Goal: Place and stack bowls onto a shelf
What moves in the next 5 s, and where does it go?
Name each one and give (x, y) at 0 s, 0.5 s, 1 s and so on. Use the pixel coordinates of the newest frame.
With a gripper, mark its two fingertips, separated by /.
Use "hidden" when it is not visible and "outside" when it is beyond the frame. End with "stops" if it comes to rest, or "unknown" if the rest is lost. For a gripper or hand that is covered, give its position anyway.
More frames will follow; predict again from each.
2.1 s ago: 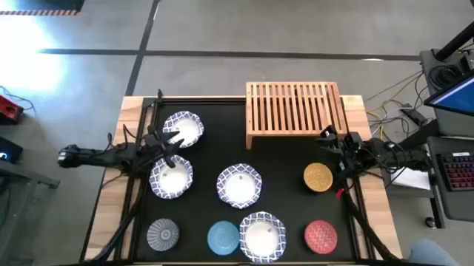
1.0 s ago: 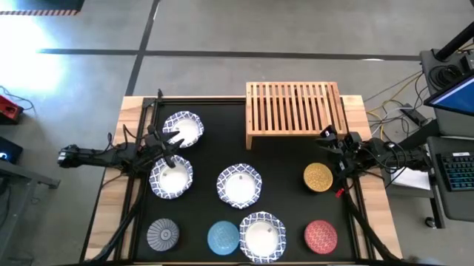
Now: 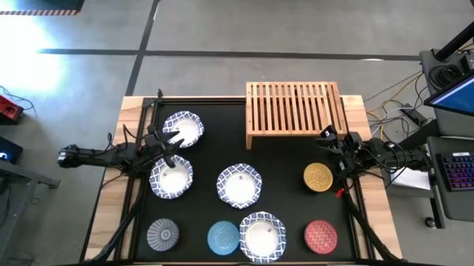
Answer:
yellow patterned bowl: (318, 177) (318, 177) (318, 177) (318, 177) (318, 177) (318, 177) (318, 177) (318, 177) (318, 177) (317, 176) (288, 165)
right gripper: (315, 140)/(320, 148) (315, 140)/(320, 148) (314, 140)/(318, 148) (310, 138)/(313, 145) (306, 136)/(308, 143) (307, 147)/(310, 154) (304, 157)/(308, 165) (305, 165)/(310, 172) (305, 172)/(311, 176) (306, 172)/(310, 175) (282, 158)/(286, 160)

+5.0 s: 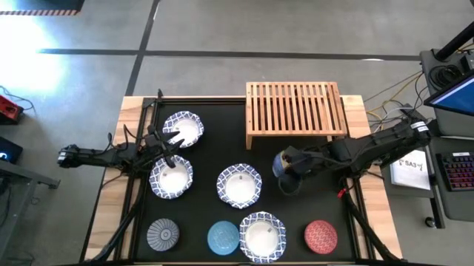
yellow patterned bowl: (288, 165) (301, 145) (314, 125) (320, 116) (324, 110) (326, 104) (325, 102) (324, 101) (323, 102) stops
right gripper: (282, 158)/(286, 160) (293, 140)/(296, 142) (303, 122)/(307, 124) (308, 114)/(312, 116) (312, 109)/(316, 111) (313, 105)/(317, 107) (312, 103)/(316, 105) (312, 103)/(315, 105) (311, 104)/(315, 105) (310, 105)/(314, 106) (310, 108)/(314, 109)

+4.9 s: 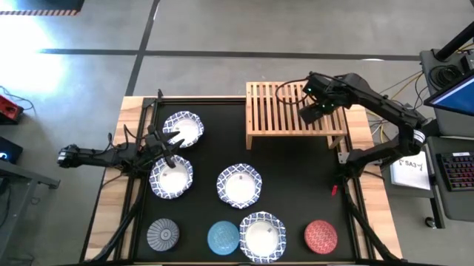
red patterned bowl: (321, 236) (321, 236) (321, 236) (321, 236) (321, 236) (321, 236) (321, 236) (321, 236) (320, 235) (309, 218) (294, 177)
right gripper: (310, 107)/(314, 109) (309, 109)/(315, 111) (307, 103)/(316, 106) (304, 143)/(313, 147) (302, 183)/(309, 187) (300, 217)/(308, 222) (304, 229)/(313, 233) (304, 232)/(312, 235) (305, 231)/(309, 233) (295, 214)/(298, 216) (283, 174)/(287, 175)

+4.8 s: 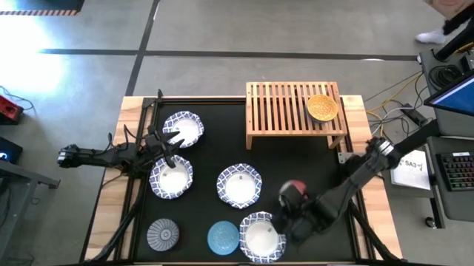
red patterned bowl: (295, 197) (294, 148) (309, 113) (322, 105) stops
right gripper: (282, 194)/(286, 195) (284, 144)/(289, 145) (297, 109)/(302, 109) (308, 102)/(312, 102) (310, 102)/(315, 103) (309, 104)/(313, 105) (307, 104)/(313, 105) (306, 102)/(315, 103) (307, 98)/(316, 99) (298, 101)/(307, 103) (284, 132)/(292, 134)

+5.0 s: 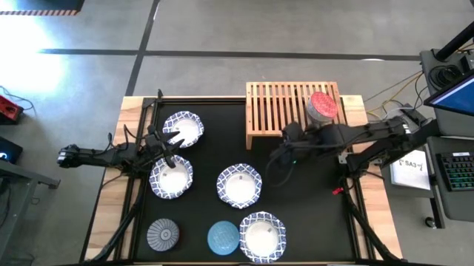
left gripper: (180, 132)/(184, 139) (180, 132)/(184, 139) (183, 139)/(186, 147) (191, 149)/(191, 157) (205, 164)/(203, 172) (205, 185)/(200, 191) (207, 208)/(200, 214) (214, 223)/(205, 228) (218, 228)/(209, 232) (219, 229)/(213, 232) (221, 224)/(218, 227)
right gripper: (284, 132)/(292, 134) (285, 146)/(292, 150) (285, 152)/(292, 155) (285, 154)/(292, 158) (284, 156)/(291, 160) (283, 160)/(290, 163) (283, 162)/(290, 165) (283, 162)/(290, 166) (283, 163)/(289, 167) stops

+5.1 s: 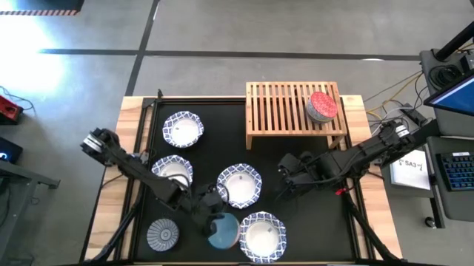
light blue bowl: (223, 231) (236, 201) (245, 186) (251, 177) (257, 168) (260, 166) (260, 167) (262, 168) (264, 170) (266, 172) (270, 167)
left gripper: (224, 216)/(221, 219) (238, 186)/(235, 190) (246, 170)/(244, 175) (252, 162)/(250, 166) (257, 154)/(256, 158) (260, 151)/(258, 155) (260, 152)/(259, 156) (261, 153)/(259, 158) (262, 154)/(259, 162) (262, 155)/(259, 165) (255, 157)/(253, 169)
right gripper: (278, 166)/(284, 170) (273, 163)/(278, 169) (270, 161)/(275, 170) (268, 161)/(272, 170) (266, 161)/(270, 171) (264, 161)/(268, 171) (264, 163)/(267, 170) (265, 165)/(267, 171) (265, 167)/(268, 171) (266, 168)/(269, 172) (270, 164)/(273, 168)

